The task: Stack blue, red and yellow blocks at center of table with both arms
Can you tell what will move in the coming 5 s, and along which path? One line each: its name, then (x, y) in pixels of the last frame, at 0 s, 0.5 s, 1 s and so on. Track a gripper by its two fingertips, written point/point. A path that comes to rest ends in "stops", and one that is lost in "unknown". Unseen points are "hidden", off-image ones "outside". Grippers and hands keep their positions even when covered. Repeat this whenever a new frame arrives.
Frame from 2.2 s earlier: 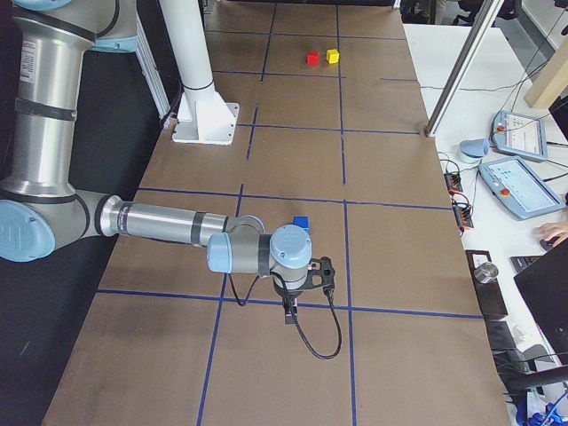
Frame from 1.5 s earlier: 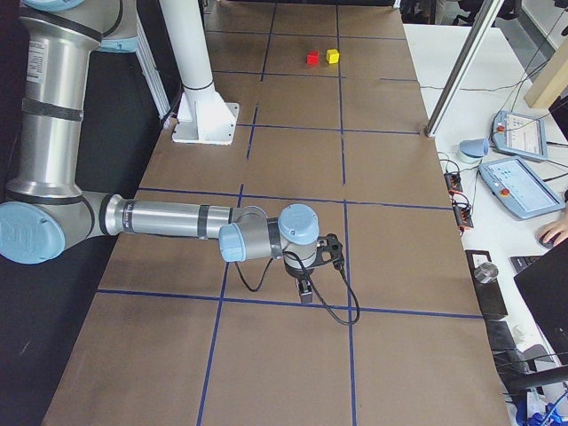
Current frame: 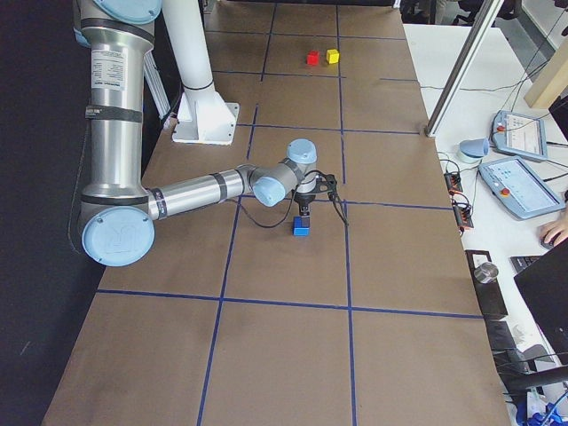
blue block: (301, 225) (301, 225) (303, 222) (310, 210) (317, 198) (320, 160) (323, 121) (321, 122) (318, 124) stops
robot's right gripper: (305, 205)/(306, 225) (299, 215)/(301, 235) (296, 219)/(298, 238) (299, 220)/(300, 232) (317, 186)/(318, 197) (327, 142)/(327, 151) (322, 120)/(321, 128) (316, 121)/(316, 129) (317, 117)/(316, 129) (333, 111)/(331, 125) (351, 133)/(353, 150)

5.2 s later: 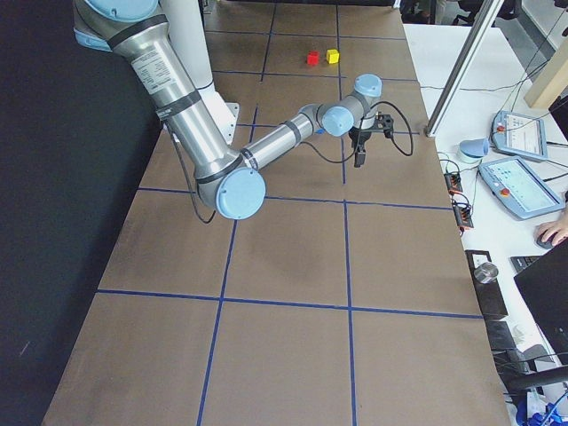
robot's left gripper: outside/(303, 5) outside/(306, 5) outside/(313, 3) outside/(321, 1) (324, 11)/(319, 17) (316, 35)/(312, 42) (310, 47)/(307, 55) (311, 53)/(308, 62) (313, 56)/(310, 64) (313, 60)/(311, 65) (318, 62)/(317, 67)
robot's right gripper: (354, 151)/(357, 170) (336, 205)/(345, 227) (297, 253)/(304, 280) (283, 263)/(285, 293) stops

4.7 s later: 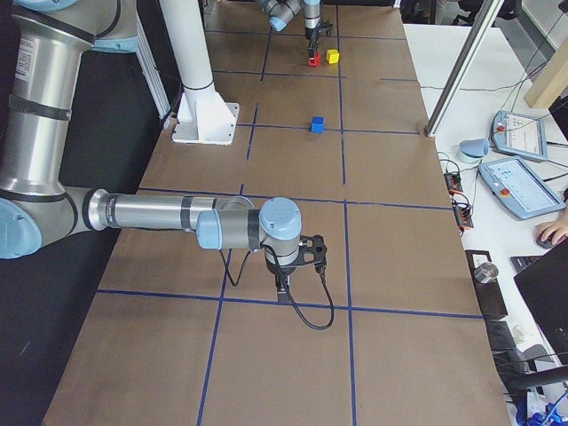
red block: (314, 59) (315, 72) (315, 85) (315, 96) (316, 103) (317, 110) (318, 115) stops
robot's left gripper: (314, 60)/(312, 65) (322, 65)/(320, 70) (319, 83)/(319, 89) (314, 102)/(314, 109) (316, 113)/(317, 121) (317, 114)/(317, 122) (316, 114)/(316, 122) (316, 115)/(316, 122) (317, 112)/(316, 122) (324, 104)/(324, 115) (335, 70)/(333, 80)

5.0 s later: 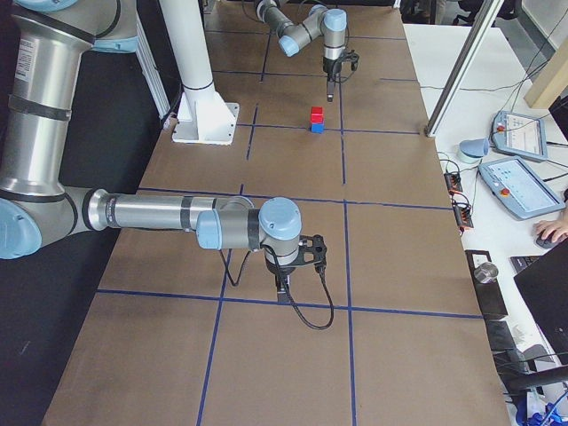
yellow block: hidden hidden hidden (332, 56) (332, 56) (334, 56) (335, 56) (334, 67) (333, 77) (328, 90) (322, 100)
robot's left gripper: (335, 68)/(333, 77) (329, 44)/(329, 53) (324, 42)/(327, 51) (326, 48)/(329, 57) (328, 52)/(330, 61) (330, 56)/(331, 63) (333, 57)/(334, 62) (343, 61)/(344, 67) (339, 73)/(339, 80) (324, 92)/(324, 100) (322, 99)/(321, 107)

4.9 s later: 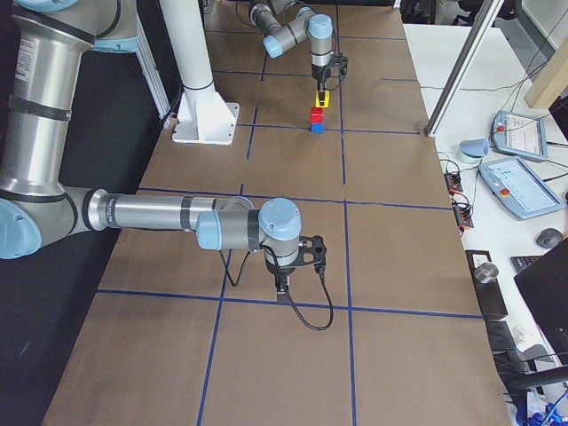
robot's left gripper: (322, 98)/(322, 106) (321, 100)/(321, 108) (320, 102)/(320, 109) (319, 104)/(319, 111) (318, 104)/(319, 112) (318, 102)/(319, 112) (324, 88)/(325, 100) (333, 53)/(331, 64) (336, 16)/(331, 25) outside/(313, 6) outside/(304, 5)

